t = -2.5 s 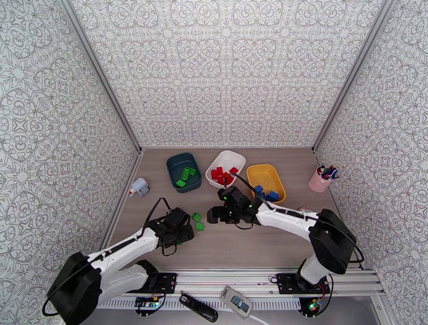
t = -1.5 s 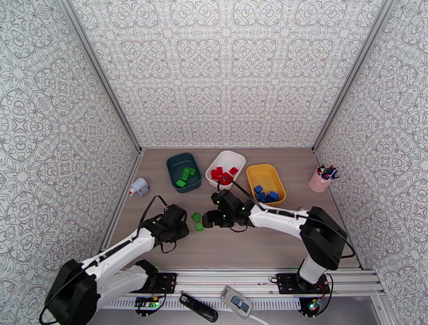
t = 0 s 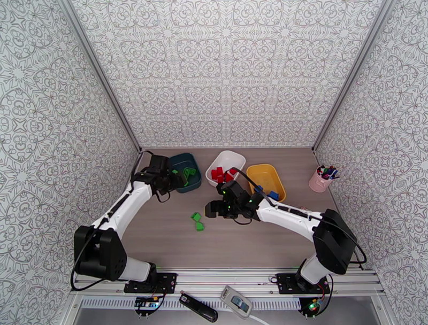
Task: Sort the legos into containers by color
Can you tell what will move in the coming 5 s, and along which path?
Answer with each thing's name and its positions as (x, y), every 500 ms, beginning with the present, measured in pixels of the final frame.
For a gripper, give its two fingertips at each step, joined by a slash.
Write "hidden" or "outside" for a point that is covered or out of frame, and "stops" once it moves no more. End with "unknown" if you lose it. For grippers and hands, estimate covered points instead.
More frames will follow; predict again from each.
small green lego brick: (196, 217) hidden hidden hidden hidden hidden hidden (184, 178) stops
left gripper: (182, 182)/(171, 175) (192, 196)/(178, 191) (202, 210)/(186, 208) (205, 216)/(190, 214) (204, 215)/(192, 215) (200, 208)/(191, 208) (188, 180)/(179, 177) (188, 176)/(174, 174) (196, 202)/(179, 197) (202, 223)/(186, 219) (208, 230)/(191, 228)
right gripper: (207, 213)/(207, 207) (209, 216)/(209, 210) (212, 218)/(212, 212) (214, 219)/(214, 213) (215, 219)/(215, 213) (213, 217)/(213, 211) (205, 209)/(205, 202) (206, 209)/(206, 203) (213, 217)/(213, 211) (220, 223)/(220, 217) (225, 227)/(225, 221)

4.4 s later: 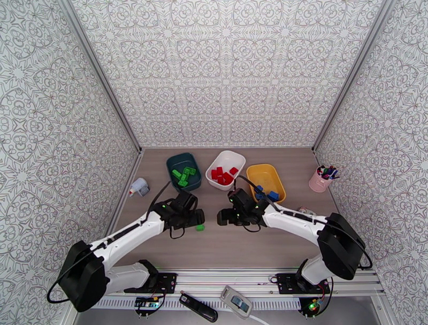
small green lego brick: (199, 227) hidden hidden hidden hidden hidden (183, 183) stops
left gripper: (201, 221)/(185, 217) (207, 231)/(191, 228) (207, 228)/(193, 227) (202, 223)/(193, 222) (190, 198)/(182, 196) (183, 176)/(171, 173) (179, 175)/(160, 172) (166, 181)/(142, 184) (161, 196)/(134, 204) (164, 192)/(137, 198) (167, 187)/(141, 192)
right gripper: (219, 222)/(219, 216) (225, 227)/(225, 221) (225, 227)/(225, 221) (223, 225)/(223, 219) (214, 217)/(214, 211) (212, 210)/(212, 204) (231, 200)/(238, 194) (266, 183)/(288, 180) (287, 189)/(316, 194) (280, 191)/(308, 193) (278, 191)/(305, 191)

